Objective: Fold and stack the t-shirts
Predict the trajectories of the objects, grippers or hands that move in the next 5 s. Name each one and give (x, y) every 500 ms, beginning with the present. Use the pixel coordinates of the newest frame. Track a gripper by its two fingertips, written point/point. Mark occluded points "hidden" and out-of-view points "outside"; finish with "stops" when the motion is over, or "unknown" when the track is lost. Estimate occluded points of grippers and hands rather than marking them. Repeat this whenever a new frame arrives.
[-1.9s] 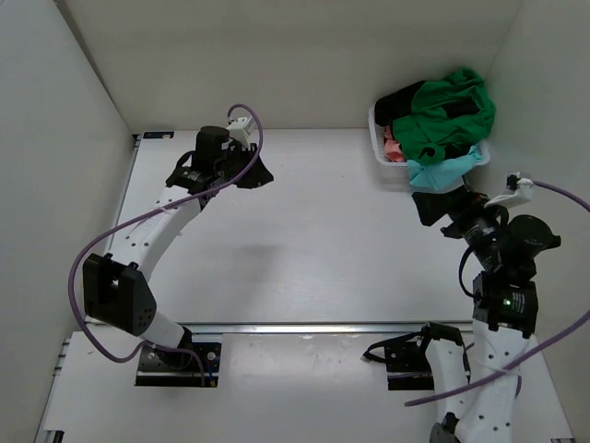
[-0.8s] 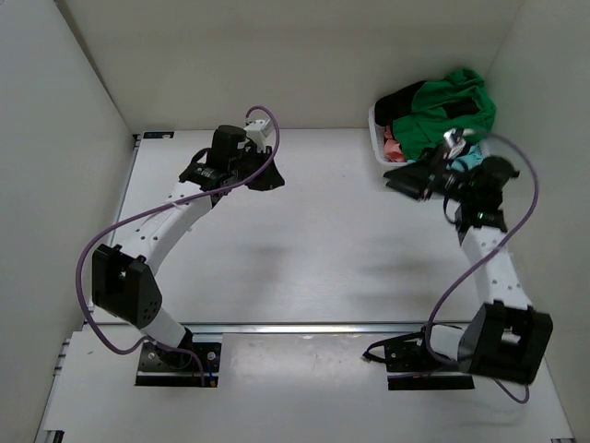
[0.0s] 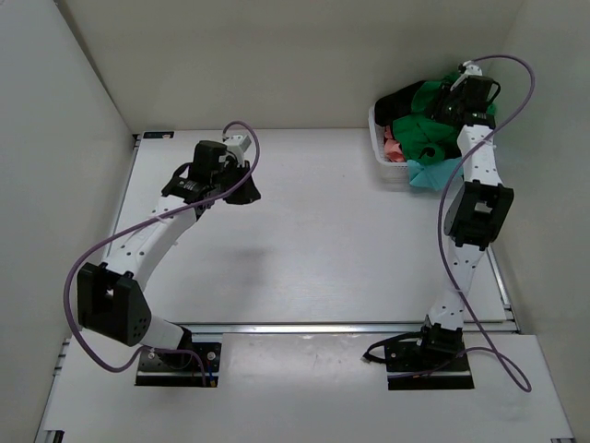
green t-shirt: (445, 116) (445, 118) (414, 72) (334, 116) (273, 211) (275, 223) (275, 223) (274, 223) (270, 208) (266, 191) (270, 168)
robot's left gripper: (260, 195)/(260, 195) (253, 201)/(253, 201) (248, 198)/(248, 198) (215, 180)/(215, 180) (203, 210)/(209, 209) (236, 262)/(244, 259) (239, 260)/(252, 254) (241, 235)/(241, 235) (163, 108)/(163, 108) (139, 118)/(139, 118) (169, 91)/(169, 91)
robot's right gripper: (427, 110)/(436, 113) (430, 138)/(432, 139) (443, 65)/(446, 65) (383, 26)/(387, 25) (323, 178)/(341, 177) (303, 179)/(316, 177) (281, 191)/(298, 188) (297, 183)/(299, 183) (417, 86)/(419, 86) (385, 124)/(386, 124) (358, 94)/(359, 94)

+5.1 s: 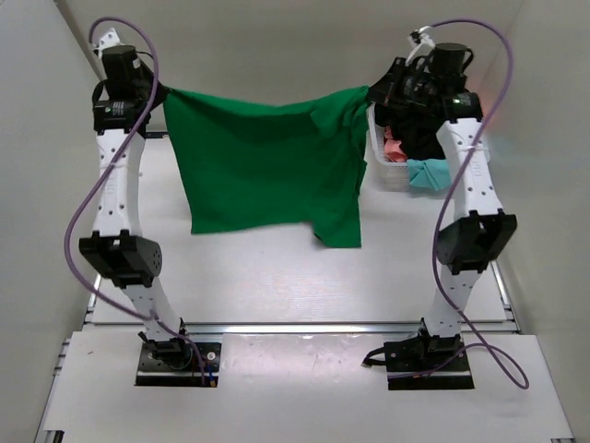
green t-shirt: (271, 163) (292, 157) (285, 223) (285, 224) (286, 224) (286, 224) (286, 224) (288, 225) (293, 226) (294, 225) (295, 220)
robot's left gripper: (161, 86)/(161, 86) (146, 174)/(146, 174) (179, 254)/(181, 252) (169, 270)/(178, 264) (162, 272)/(175, 264) (173, 272)/(174, 271) (174, 273)/(184, 267) (177, 277)/(191, 270) (181, 286)/(198, 278) (199, 279)/(199, 279) (195, 269)/(195, 269)
robot's right gripper: (365, 93)/(366, 93) (364, 160)/(366, 161) (356, 254)/(375, 257) (345, 304)/(362, 301) (333, 301)/(351, 296) (340, 300)/(359, 295) (345, 300)/(363, 297) (365, 287)/(367, 287) (378, 283)/(380, 283) (386, 276)/(389, 276) (390, 258)/(393, 259)

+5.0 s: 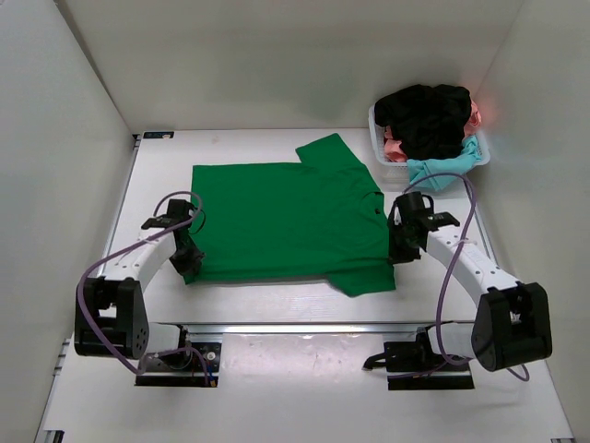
green t-shirt: (295, 221) (294, 212) (293, 204) stops
robot's left gripper: (195, 272)/(195, 272) (196, 245)/(196, 245) (196, 230)/(196, 230) (189, 219)/(198, 212) (190, 236)/(200, 229) (191, 237)/(201, 230) (187, 235)/(198, 227) (189, 234)/(199, 227) (193, 241)/(201, 235) (197, 239)/(197, 239) (191, 217)/(192, 216)
robot's right gripper: (391, 261)/(393, 261) (384, 240)/(387, 240) (381, 223)/(383, 224) (378, 189)/(389, 191) (382, 221)/(390, 222) (380, 235)/(389, 236) (381, 239)/(383, 239) (374, 203)/(376, 204) (369, 198)/(371, 199) stops

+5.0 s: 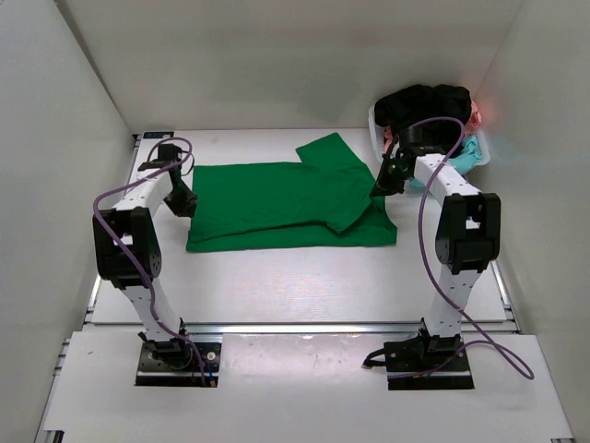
robot's left gripper: (192, 215)/(192, 215) (193, 236)/(197, 234) (190, 241)/(198, 236) (195, 238)/(195, 238) (189, 226)/(189, 226) (189, 221)/(190, 221) (189, 221)/(189, 221) (188, 212)/(188, 212) (185, 209)/(191, 205) (193, 217)/(199, 213) (204, 241)/(211, 237)
robot's right gripper: (371, 194)/(373, 194) (371, 194)/(373, 195) (370, 195)/(372, 196) (371, 195)/(372, 195) (371, 189)/(373, 190) (371, 190)/(372, 191) (369, 190)/(371, 191) (369, 189)/(371, 190) (371, 180)/(376, 182) (359, 193)/(368, 195) (350, 226)/(358, 227)

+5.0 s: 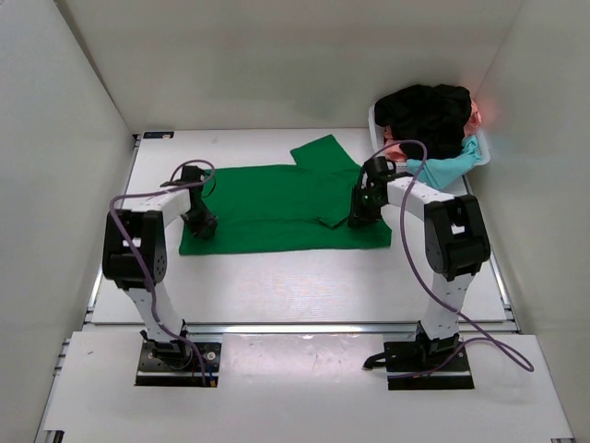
green t-shirt: (289, 204) (287, 218) (286, 232) (286, 234) (286, 234) (286, 234) (286, 234) (286, 234) (286, 234) (285, 238) (285, 246)
robot's left gripper: (205, 238)/(211, 234) (200, 273)/(208, 268) (188, 216)/(198, 209) (170, 209)/(184, 200) (176, 202)/(187, 195) (185, 199)/(185, 199) (190, 198)/(190, 198) (190, 201)/(190, 201) (188, 204)/(188, 204) (181, 207)/(181, 207) (178, 219)/(178, 219)
robot's right gripper: (349, 225)/(357, 226) (359, 261)/(366, 262) (356, 197)/(366, 199) (345, 158)/(356, 160) (343, 168)/(355, 170) (334, 177)/(354, 180) (331, 179)/(352, 181) (333, 175)/(352, 176) (338, 176)/(340, 176) (348, 180)/(350, 180) (356, 206)/(358, 206)

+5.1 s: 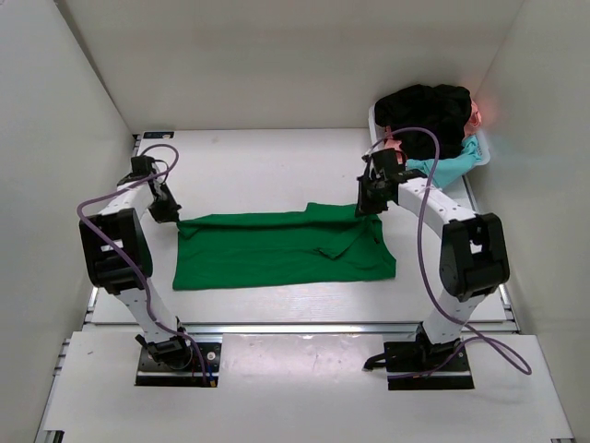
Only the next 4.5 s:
green t-shirt: (285, 247) (285, 251) (285, 253) (286, 254) (286, 255) (286, 248) (285, 248) (285, 248) (285, 231) (287, 220)
robot's left gripper: (177, 219)/(177, 219) (178, 219)/(178, 219) (177, 227)/(177, 227) (157, 227)/(172, 226) (217, 221)/(228, 222) (245, 264)/(251, 264) (255, 203)/(261, 200) (300, 200)/(304, 199) (290, 175)/(293, 173) (274, 148)/(280, 142)
robot's right gripper: (356, 213)/(358, 213) (361, 229)/(363, 229) (364, 240)/(366, 240) (365, 253)/(371, 253) (359, 252)/(375, 253) (317, 189)/(331, 190) (331, 183)/(333, 183) (279, 272)/(280, 271) (308, 261)/(309, 261) (317, 233)/(320, 232)

